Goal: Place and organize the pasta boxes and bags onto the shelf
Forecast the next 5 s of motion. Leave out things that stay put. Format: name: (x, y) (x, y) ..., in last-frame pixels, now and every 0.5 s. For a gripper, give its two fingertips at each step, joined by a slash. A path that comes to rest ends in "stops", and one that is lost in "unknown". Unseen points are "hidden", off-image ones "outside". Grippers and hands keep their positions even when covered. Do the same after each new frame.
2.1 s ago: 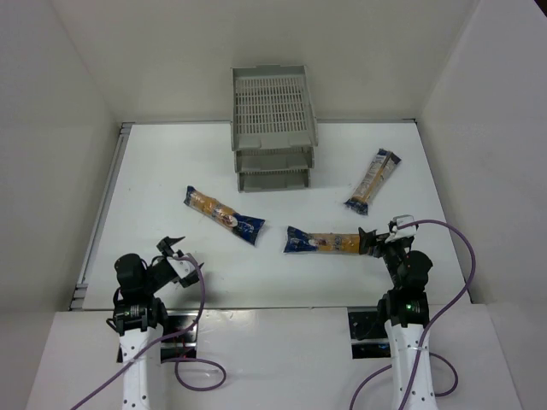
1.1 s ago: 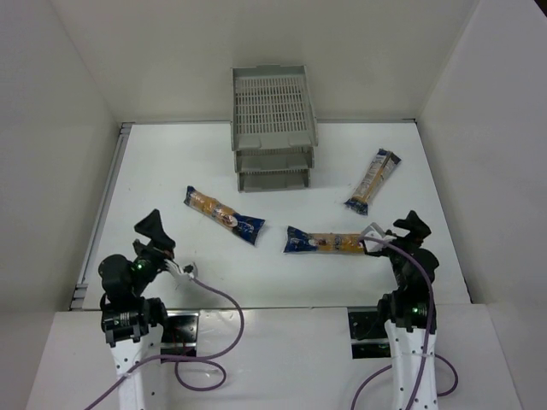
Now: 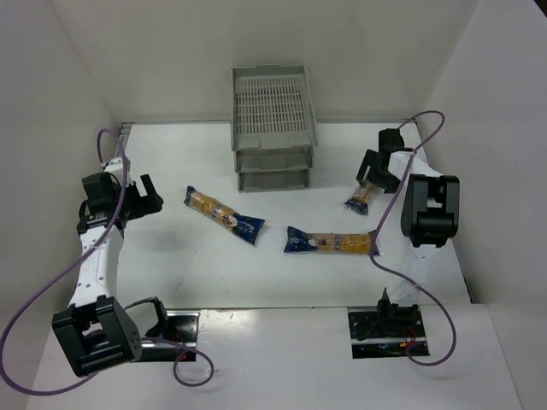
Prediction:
spaghetti bag with white label: (373, 181) (372, 179) (371, 170) (377, 157) (372, 110) (327, 79) (284, 97) (277, 109) (275, 114) stops
robot's left gripper: (133, 207)/(161, 199) (136, 207)/(162, 199) (134, 203)/(162, 196) (132, 198)/(161, 192) (134, 198)/(162, 193) (134, 199)/(162, 192) (134, 201)/(161, 193) (135, 204)/(162, 196) (134, 204)/(162, 196) (132, 204)/(160, 196) (121, 203)/(151, 193)
robot's right gripper: (362, 182)/(385, 191) (369, 182)/(375, 184) (365, 171)/(374, 174) (374, 163)/(384, 166) (379, 96)/(390, 100) (313, 63)/(323, 68) (271, 97)/(282, 100) (265, 98)/(287, 103) (250, 92)/(275, 83) (218, 239)/(227, 210) (212, 234)/(226, 210)

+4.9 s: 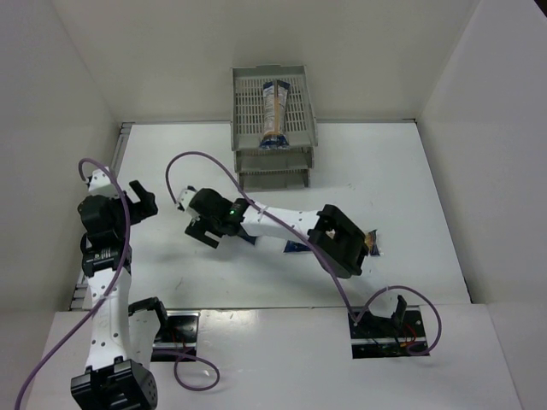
blue and yellow spaghetti bag: (224, 214) (226, 222) (230, 239) (254, 251) (275, 226) (297, 208) (305, 221) (306, 222) (305, 217) (298, 218) (297, 206)
robot's right gripper: (210, 236)/(223, 211) (220, 230)/(230, 214) (224, 243)/(228, 234) (259, 257)/(262, 246) (275, 230)/(281, 220) (293, 207)/(302, 201) (289, 185)/(295, 182) (300, 224)/(324, 213) (301, 222)/(309, 218) (291, 225)/(300, 221) (289, 210)/(298, 206)

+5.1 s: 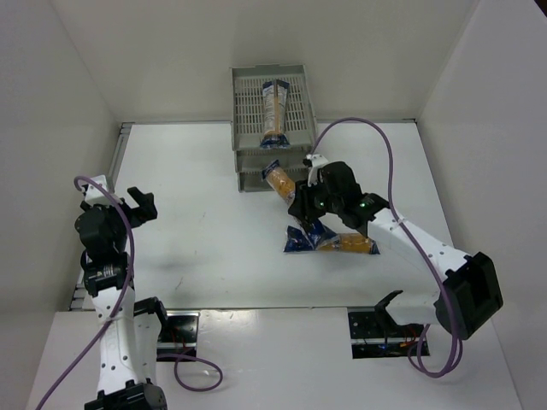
blue and yellow spaghetti bag: (297, 204) (289, 179) (283, 163) (276, 159) (274, 161) (274, 164) (274, 164) (274, 150) (273, 132) stops
robot's right gripper: (289, 209)/(298, 206) (282, 184)/(293, 184) (273, 170)/(284, 171) (269, 163)/(280, 164) (263, 158)/(283, 159) (285, 175)/(291, 174) (271, 223)/(271, 223) (266, 181)/(266, 181) (263, 166)/(263, 166) (312, 232)/(316, 203) (343, 259)/(342, 231)

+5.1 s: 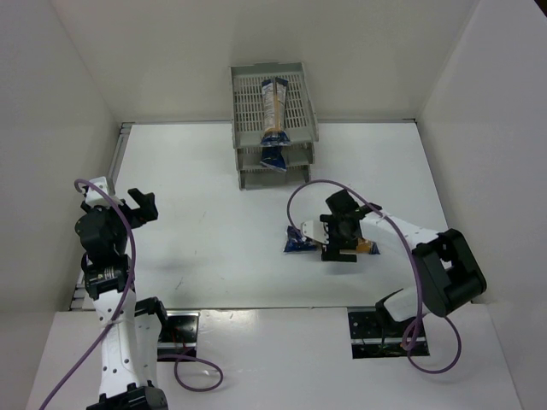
blue and yellow spaghetti bag: (332, 242) (303, 246) (289, 225) (292, 208) (292, 201) (289, 208) (288, 211) (288, 211) (280, 190) (267, 149) (267, 149)
robot's right gripper: (343, 258)/(342, 232) (311, 257)/(312, 246) (289, 232)/(298, 226) (292, 211)/(302, 207) (289, 197)/(299, 194) (285, 179)/(285, 179) (286, 216)/(286, 216) (306, 259)/(306, 259) (279, 211)/(279, 211) (265, 225)/(265, 225) (299, 209)/(314, 183)

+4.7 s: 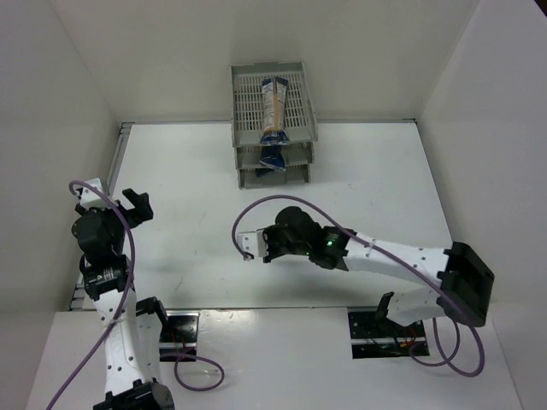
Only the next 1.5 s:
robot's left gripper: (115, 201)/(145, 193) (117, 198)/(149, 192) (126, 196)/(158, 192) (131, 195)/(164, 193)
robot's right gripper: (259, 236)/(259, 236) (363, 175)/(395, 162) (419, 188)/(460, 182) (401, 236)/(438, 233)

